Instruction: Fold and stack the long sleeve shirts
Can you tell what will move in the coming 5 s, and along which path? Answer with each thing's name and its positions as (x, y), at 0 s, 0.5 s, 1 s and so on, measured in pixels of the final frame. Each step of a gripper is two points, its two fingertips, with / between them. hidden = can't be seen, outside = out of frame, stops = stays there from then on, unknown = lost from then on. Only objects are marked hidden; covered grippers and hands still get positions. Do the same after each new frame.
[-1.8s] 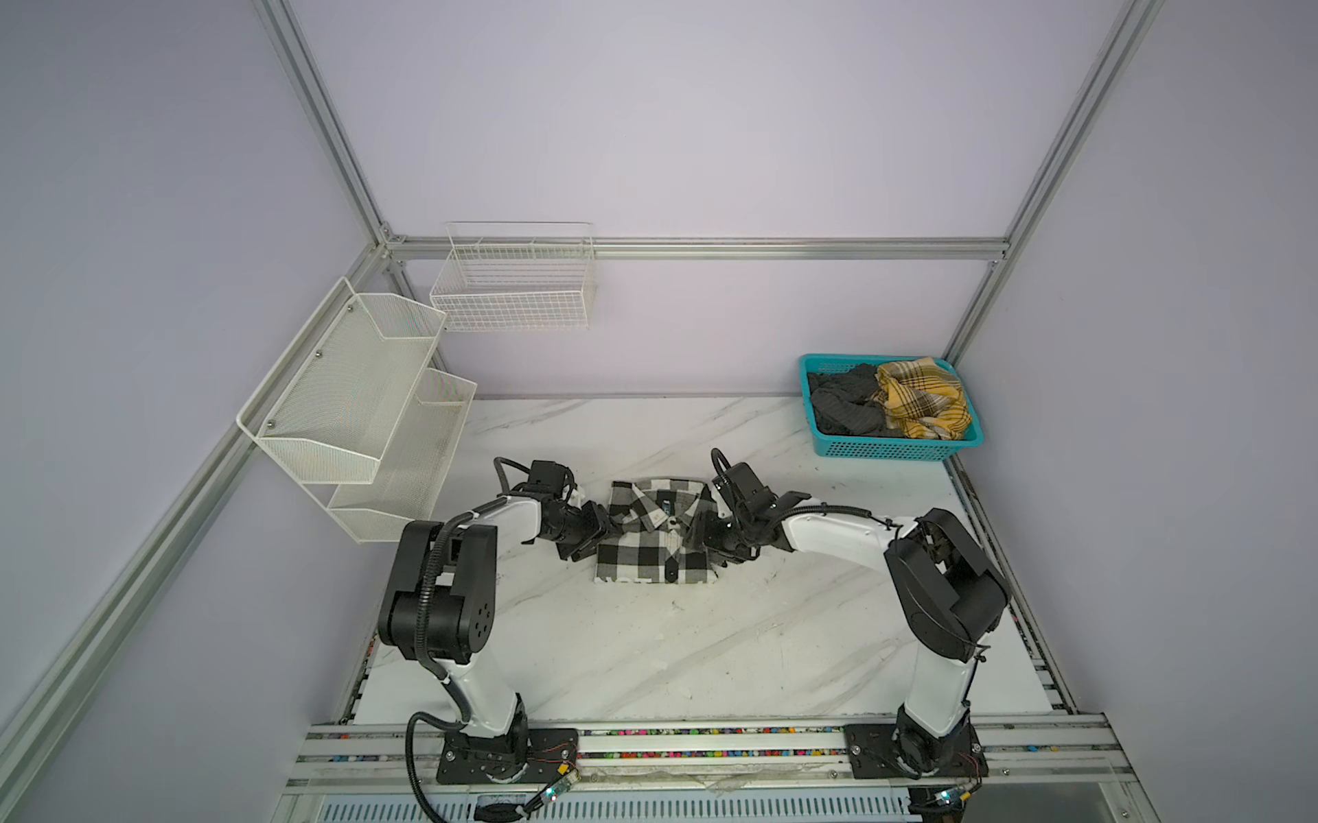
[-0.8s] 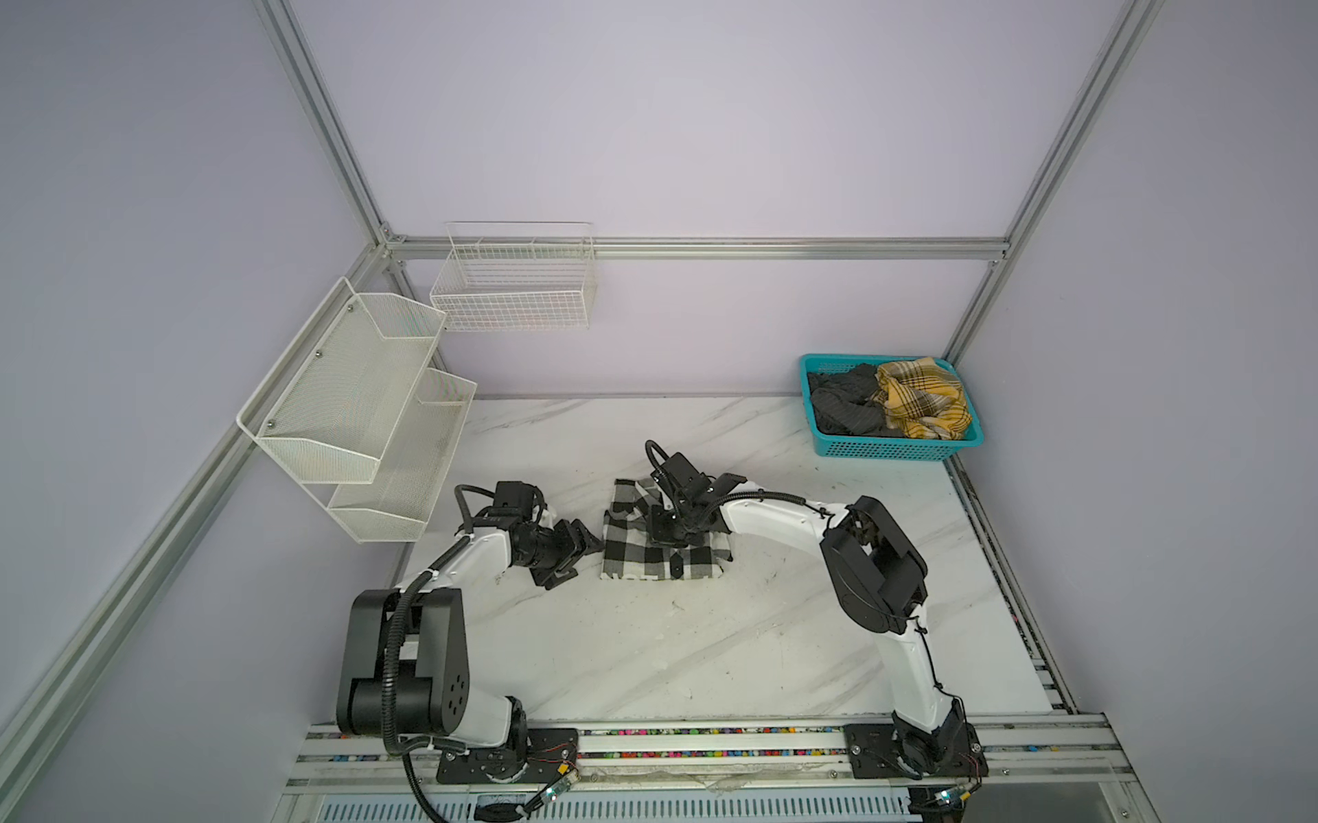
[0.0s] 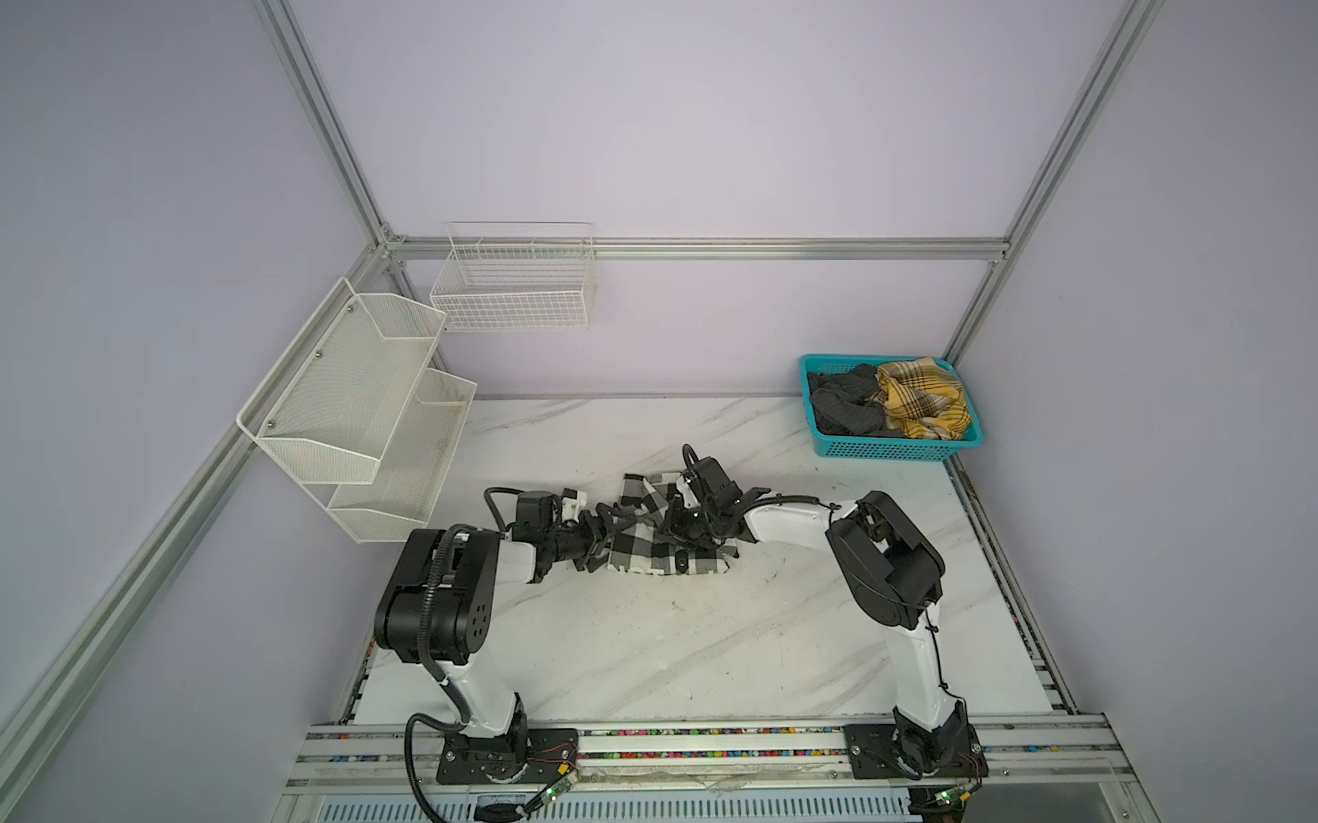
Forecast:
black and white checkered shirt: (671, 525) (671, 525) (675, 534) (670, 541) (663, 541) (659, 541) (661, 537) (661, 535) (646, 522) (611, 498) (572, 457)
robot's left gripper: (620, 550)/(634, 523) (640, 524)/(646, 514) (639, 530)/(641, 528) (633, 538)/(635, 536) (624, 542)/(625, 541) (618, 544)/(620, 543) (624, 533)/(625, 532) (625, 533)/(627, 532) (608, 522)/(609, 521) (578, 501)/(579, 500) (529, 441)/(530, 441)
robot's right gripper: (655, 537)/(660, 539) (655, 535)/(660, 537) (671, 482)/(690, 489) (731, 545)/(753, 554) (750, 527)/(772, 536) (748, 528)/(770, 534) (724, 522)/(743, 530) (715, 515)/(733, 522) (723, 514)/(741, 521) stops

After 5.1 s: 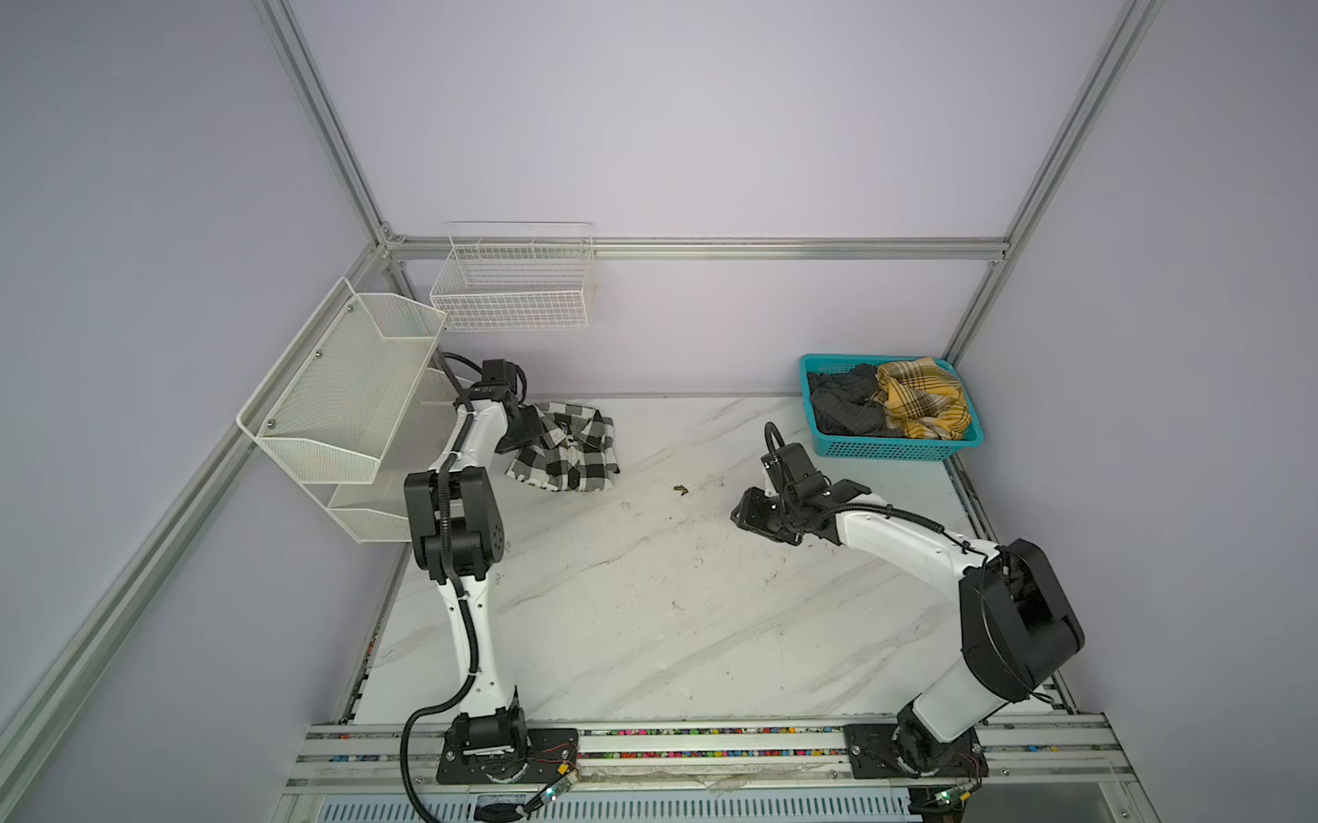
robot's left gripper: (526, 439)/(527, 438) (492, 431)/(522, 424) (592, 412)/(599, 410) (602, 452)/(603, 452) (577, 463)/(580, 461) (592, 451)/(614, 439) (566, 417)/(604, 407) (497, 525)/(548, 515) (481, 510)/(532, 497) (492, 509)/(542, 500) (497, 506)/(547, 500)
robot's right gripper: (733, 516)/(751, 523) (734, 515)/(752, 523) (733, 516)/(751, 523) (738, 520)/(756, 527) (739, 521)/(757, 529) (735, 497)/(754, 506) (789, 416)/(816, 428) (858, 473)/(898, 491) (885, 495)/(924, 516) (849, 478)/(890, 485) (839, 473)/(885, 478)

